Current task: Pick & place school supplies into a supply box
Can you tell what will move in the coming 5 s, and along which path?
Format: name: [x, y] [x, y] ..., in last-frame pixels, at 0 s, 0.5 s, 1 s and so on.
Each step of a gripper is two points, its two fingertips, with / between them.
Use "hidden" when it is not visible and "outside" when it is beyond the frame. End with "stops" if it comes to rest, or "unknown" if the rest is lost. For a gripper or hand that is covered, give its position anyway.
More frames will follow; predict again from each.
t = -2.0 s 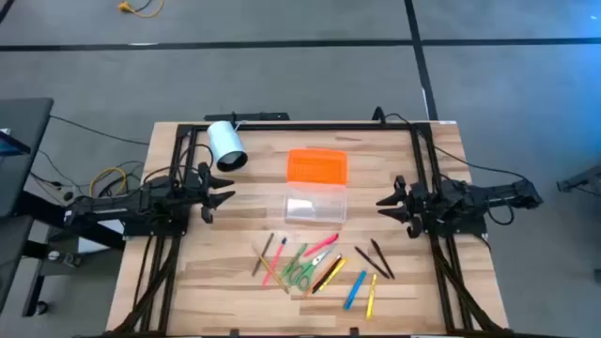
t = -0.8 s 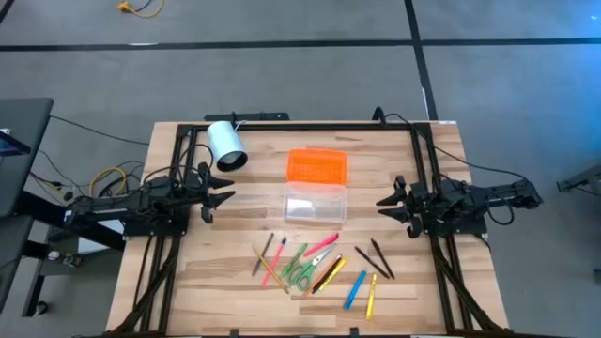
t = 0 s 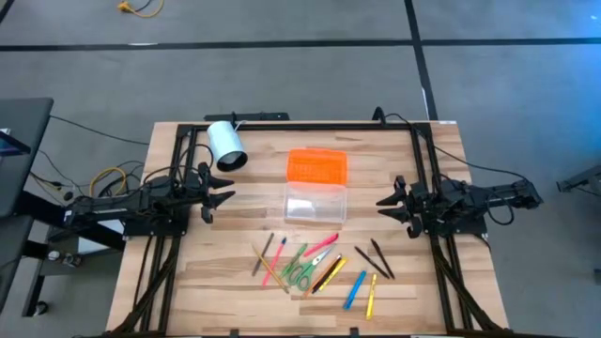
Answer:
robot's left gripper: [235, 184]/[236, 192] [235, 184]/[236, 192] [232, 178]/[231, 180] [232, 175]/[232, 178] [223, 171]/[219, 178] [266, 186]/[265, 195] [264, 236]/[262, 245] [267, 257]/[263, 266] [268, 260]/[264, 269] [267, 259]/[264, 265] [266, 260]/[266, 261]
robot's right gripper: [378, 211]/[376, 205] [378, 211]/[376, 205] [385, 196]/[382, 190] [403, 175]/[399, 171] [428, 161]/[424, 156] [407, 167]/[404, 160] [389, 164]/[388, 156] [385, 170]/[384, 162] stops

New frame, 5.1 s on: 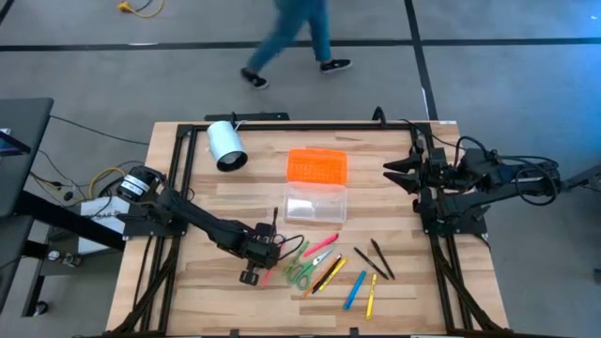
yellow pencil: [272, 266] [295, 225] [313, 191] [316, 200] [316, 201] [315, 204] stops
robot's left gripper: [269, 260]/[269, 260] [294, 225]/[294, 226] [309, 192]/[309, 193] [307, 201]/[307, 202] [308, 202]/[308, 204] [307, 196]/[308, 203] [311, 198]/[310, 206] [303, 203]/[301, 211] [274, 184]/[273, 194] [250, 186]/[250, 196] [245, 210]/[245, 217]
robot's right gripper: [383, 174]/[382, 167] [382, 176]/[381, 169] [381, 177]/[381, 170] [381, 176]/[381, 170] [381, 176]/[381, 169] [380, 176]/[380, 170] [372, 218]/[372, 211] [373, 233]/[375, 227] [375, 235]/[377, 229] [378, 241]/[380, 237] [384, 255]/[387, 250]

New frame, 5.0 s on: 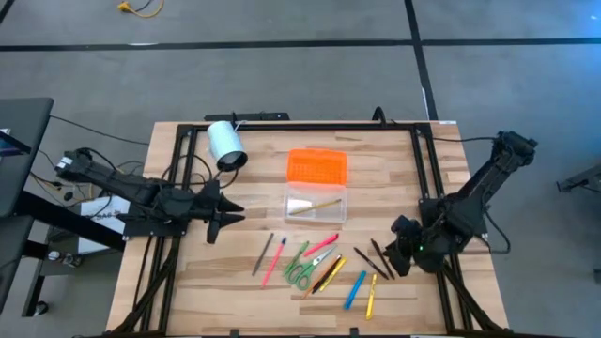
black pen: [383, 259] [383, 259] [383, 259] [384, 259] [384, 259] [383, 256] [373, 238] [368, 222] [348, 212] [329, 203] [324, 199]
robot's left gripper: [245, 210]/[245, 217] [245, 202]/[247, 210] [245, 200]/[247, 207] [245, 200]/[247, 207] [245, 200]/[247, 207] [244, 198]/[247, 205] [244, 195]/[247, 201] [243, 190]/[246, 196] stops
robot's right gripper: [384, 255]/[387, 250] [384, 261]/[388, 257] [382, 260]/[386, 256] [386, 259]/[391, 255] [385, 257]/[389, 254] [383, 247]/[383, 247] [374, 229]/[375, 229] [370, 217]/[370, 217] [347, 202]/[347, 202] [323, 201]/[323, 201] [320, 201]/[321, 199]

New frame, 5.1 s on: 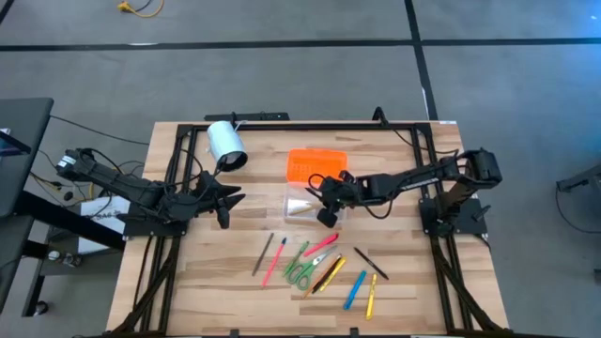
robot's left gripper: [242, 188]/[246, 194] [242, 189]/[246, 195] [243, 192]/[246, 198] [251, 214]/[254, 219] [262, 244]/[265, 250] [267, 246]/[270, 253] [263, 246]/[266, 253] [264, 244]/[267, 251] [263, 247]/[265, 254] [265, 250]/[268, 257] [259, 247]/[262, 254]
robot's right gripper: [320, 200]/[321, 198] [318, 202]/[319, 198] [333, 198]/[335, 194] [349, 189]/[351, 184] [357, 191]/[358, 187] stops

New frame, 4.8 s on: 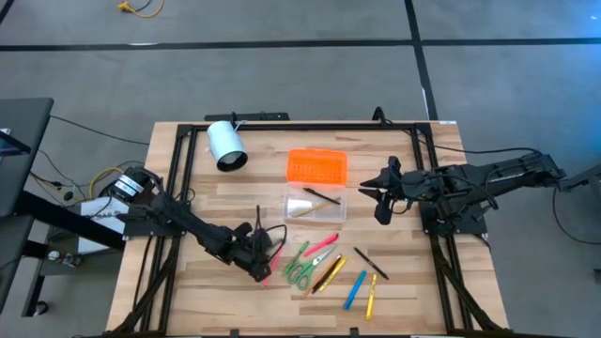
gray pen: [266, 253] [265, 252] [264, 252] [262, 251] [258, 251] [255, 252] [252, 252] [256, 246] [265, 237] [274, 227] [294, 204]
robot's left gripper: [263, 248]/[267, 255] [258, 248]/[260, 252] [258, 249]/[258, 250] [254, 251]/[255, 251] [249, 252]/[250, 253] [250, 252]/[251, 252] [251, 251]/[251, 251] [253, 250]/[253, 250] [265, 245]/[265, 245] [279, 227]/[279, 228] [301, 202]/[301, 202]

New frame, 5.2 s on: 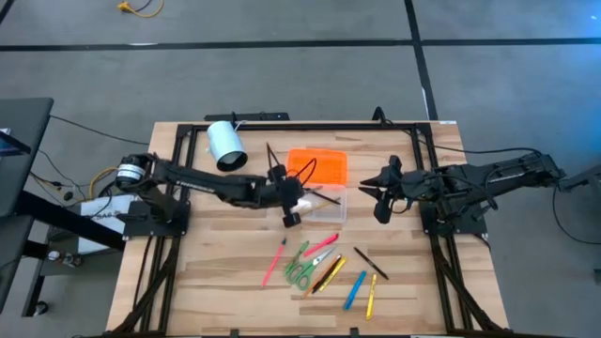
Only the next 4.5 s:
gray pen: [302, 193] [310, 197] [315, 198] [313, 200] [312, 206] stops
robot's left gripper: [302, 195]/[302, 195] [313, 197]/[313, 197] [315, 196]/[315, 197] [315, 195]/[315, 198] [317, 197]/[318, 204] [298, 198]/[298, 206] stops
robot's right gripper: [359, 188]/[360, 184] [356, 185]/[357, 181] [356, 185]/[357, 181] [355, 186]/[357, 182] [352, 206]/[353, 202] [366, 241]/[368, 237] [370, 265]/[372, 261] [375, 272]/[377, 269] stops

